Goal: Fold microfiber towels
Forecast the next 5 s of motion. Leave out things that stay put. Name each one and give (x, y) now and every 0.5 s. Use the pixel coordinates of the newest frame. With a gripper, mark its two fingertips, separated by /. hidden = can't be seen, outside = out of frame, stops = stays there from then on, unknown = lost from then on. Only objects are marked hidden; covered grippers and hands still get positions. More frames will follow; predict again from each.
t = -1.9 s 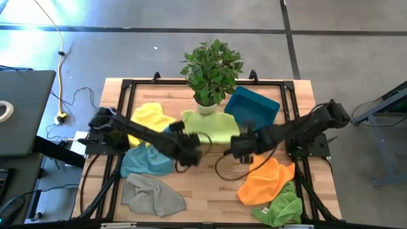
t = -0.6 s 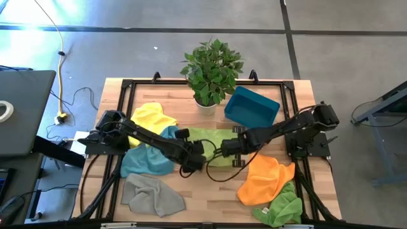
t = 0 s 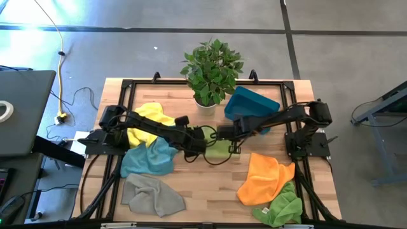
light green towel: (211, 143) (211, 142) (211, 141) (211, 141) (211, 141) (211, 142) (214, 150) (215, 149) stops
robot's left gripper: (190, 132)/(190, 132) (190, 128)/(190, 128) (190, 127)/(190, 127) (189, 126)/(189, 126) (187, 125)/(189, 131) (189, 143)/(190, 147) (197, 155)/(198, 159) (193, 149)/(194, 153) stops
robot's right gripper: (232, 134)/(232, 134) (232, 130)/(232, 130) (235, 129)/(235, 126) (229, 134)/(230, 129) (231, 136)/(231, 131) (230, 139)/(232, 135) (232, 140)/(234, 135) (244, 142)/(248, 137) (245, 151)/(250, 148) (240, 152)/(245, 149) (244, 149)/(244, 149)

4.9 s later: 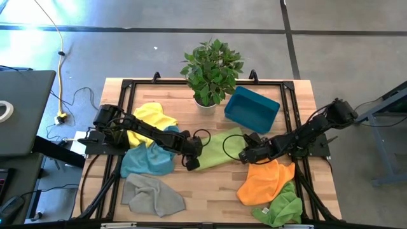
light green towel: (218, 149) (221, 148) (221, 149) (212, 154) (203, 158) (203, 158) (201, 158) (197, 160) stops
robot's left gripper: (195, 151)/(196, 155) (198, 154)/(198, 158) (196, 161)/(196, 166) (184, 163)/(184, 168) (175, 161)/(174, 167) (171, 167)/(170, 172) (168, 171)/(167, 177) (167, 170)/(166, 175) stops
robot's right gripper: (244, 150)/(244, 149) (248, 147)/(248, 147) (242, 143)/(242, 143) (220, 151)/(220, 151) (210, 158)/(210, 158) (215, 155)/(215, 155) (201, 157)/(201, 157) (195, 163)/(196, 163) (192, 169)/(195, 164) (198, 168)/(201, 161) (204, 168)/(206, 161)

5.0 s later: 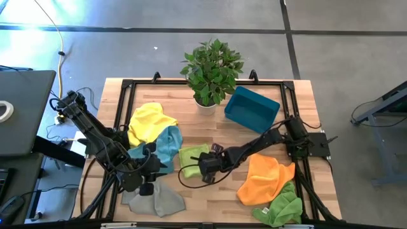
light green towel: (195, 161) (209, 155) (212, 156) (213, 156) (213, 156) (214, 156) (214, 156) (228, 145) (245, 123) (248, 111) (248, 109)
robot's left gripper: (168, 168)/(167, 173) (172, 162)/(172, 168) (179, 153)/(180, 158) (185, 152)/(186, 156) (188, 153)/(190, 158) stops
robot's right gripper: (204, 168)/(206, 161) (222, 160)/(223, 154) (233, 153)/(235, 148) (223, 151)/(228, 146) (220, 151)/(225, 145) (222, 149)/(223, 148) (222, 148)/(222, 148) (237, 133)/(237, 133) (248, 113)/(248, 113) (250, 96)/(250, 96) (253, 97)/(253, 97)

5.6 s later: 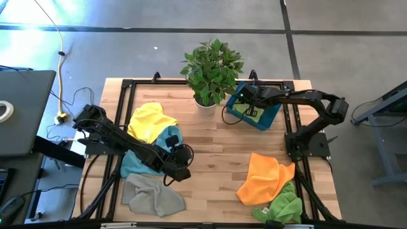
orange towel: (264, 180) (264, 180) (264, 180) (264, 180) (263, 179) (261, 175) (255, 169) (246, 161) (239, 155) stops
robot's left gripper: (189, 152)/(191, 156) (189, 152)/(191, 156) (190, 153)/(191, 157) (191, 154)/(193, 159) (193, 158)/(194, 162) (193, 160)/(194, 164) (192, 161)/(193, 166) stops
robot's right gripper: (252, 97)/(252, 97) (255, 95)/(258, 88) (255, 139)/(258, 134) (261, 170)/(263, 165) (250, 172)/(252, 166) (234, 153)/(236, 147) (244, 170)/(246, 164) (247, 170)/(249, 164) (220, 148)/(222, 142) (242, 166)/(243, 160) (256, 171)/(256, 165)

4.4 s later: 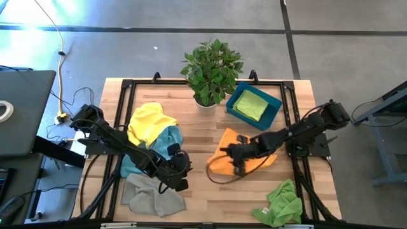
orange towel: (239, 155) (239, 155) (238, 155) (233, 156) (227, 158) (223, 168) (219, 177) (215, 191) (213, 183) (212, 180) (212, 179)
robot's left gripper: (192, 163)/(193, 168) (192, 163)/(193, 168) (192, 163)/(193, 167) (192, 162)/(193, 167) (192, 163)/(193, 168) (190, 168)/(190, 173) (190, 168)/(190, 173) (189, 168)/(190, 173) (189, 168)/(190, 173) (193, 168)/(193, 174) (200, 179)/(201, 184)
robot's right gripper: (231, 163)/(232, 157) (255, 171)/(256, 165) (254, 169)/(254, 163) (252, 167)/(252, 166) (235, 168)/(235, 168) (228, 161)/(228, 161) (224, 171)/(224, 171) (218, 188)/(218, 188) (218, 162)/(218, 161) (221, 165)/(221, 157) (223, 179)/(223, 172)

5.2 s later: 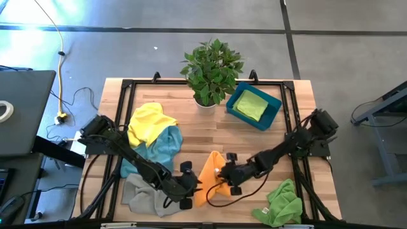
orange towel: (212, 179) (212, 179) (212, 179) (211, 179) (210, 179) (209, 179) (208, 179) (208, 176) (210, 172) (212, 168) (212, 169)
robot's left gripper: (203, 184)/(203, 189) (203, 194)/(203, 199) (204, 192)/(204, 197) (209, 175)/(210, 180) (210, 165)/(212, 170) (208, 159)/(211, 164) (202, 154)/(205, 158) (201, 156)/(204, 160) (201, 161)/(204, 165) (202, 168)/(203, 170) (200, 172)/(200, 172)
robot's right gripper: (221, 180)/(220, 174) (219, 176)/(219, 173) (218, 179)/(218, 179) (214, 177)/(214, 177) (212, 168)/(212, 168) (212, 165)/(212, 165) (212, 167)/(212, 167) (211, 164)/(211, 164) (217, 152)/(217, 152) (219, 149)/(219, 149) (224, 151)/(224, 151)

